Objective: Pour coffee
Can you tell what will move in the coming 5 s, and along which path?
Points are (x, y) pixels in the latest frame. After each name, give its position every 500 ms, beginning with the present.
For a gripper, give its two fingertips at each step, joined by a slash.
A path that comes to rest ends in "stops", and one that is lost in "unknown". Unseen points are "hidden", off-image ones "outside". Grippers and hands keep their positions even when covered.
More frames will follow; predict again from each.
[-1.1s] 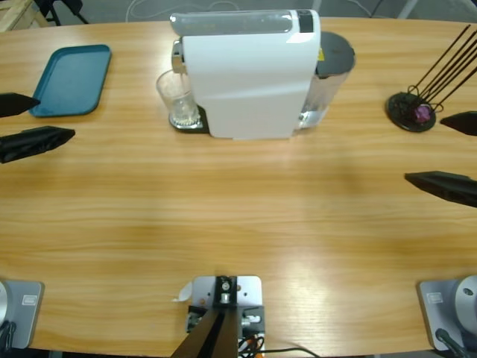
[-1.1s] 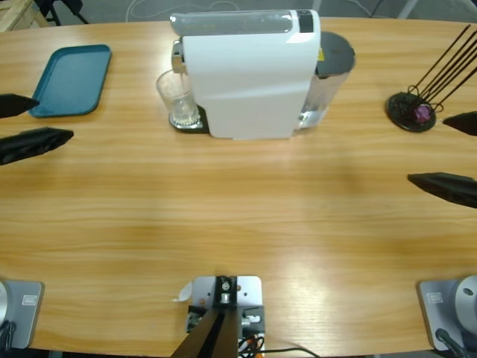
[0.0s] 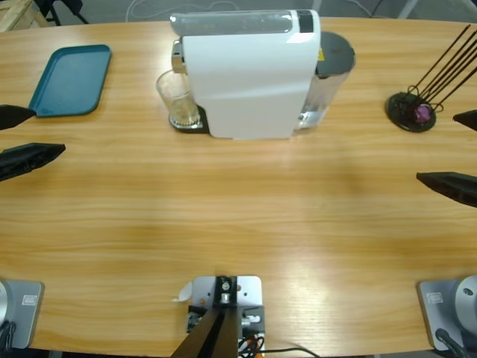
left gripper: (66, 147)/(37, 113) (67, 144)/(38, 111) (67, 144)/(38, 111) (71, 145)/(42, 113) (76, 146)/(46, 114) (78, 145)/(48, 114) (78, 146)/(48, 114) (79, 146)/(49, 115) (84, 134)/(52, 105) (109, 117)/(73, 92) (152, 101)/(117, 73)
right gripper: (416, 175)/(452, 118) (415, 173)/(452, 117) (416, 172)/(453, 116) (409, 174)/(446, 118) (398, 177)/(435, 122) (394, 180)/(430, 126) (394, 179)/(431, 124) (394, 177)/(432, 123) (394, 176)/(432, 122) (394, 176)/(432, 122) (389, 175)/(428, 122)

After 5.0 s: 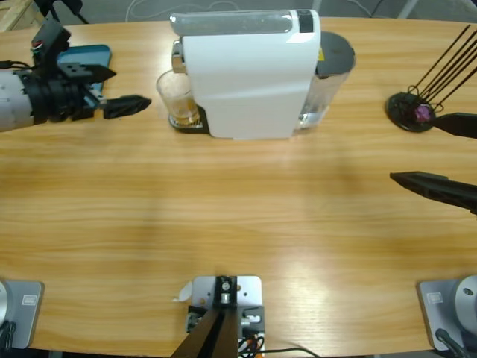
clear glass cup: (178, 98) (178, 98) (178, 98) (178, 98) (178, 98) (157, 90) (101, 72) (71, 80) (53, 85) stops
left gripper: (152, 101)/(117, 73) (170, 99)/(137, 72) (189, 98)/(157, 72) (195, 99)/(165, 76) (197, 98)/(171, 78) (174, 89)/(151, 72) (118, 66)/(94, 54) (85, 71)/(67, 63) (66, 74)/(51, 69) (68, 75)/(49, 71) (71, 77)/(47, 73)

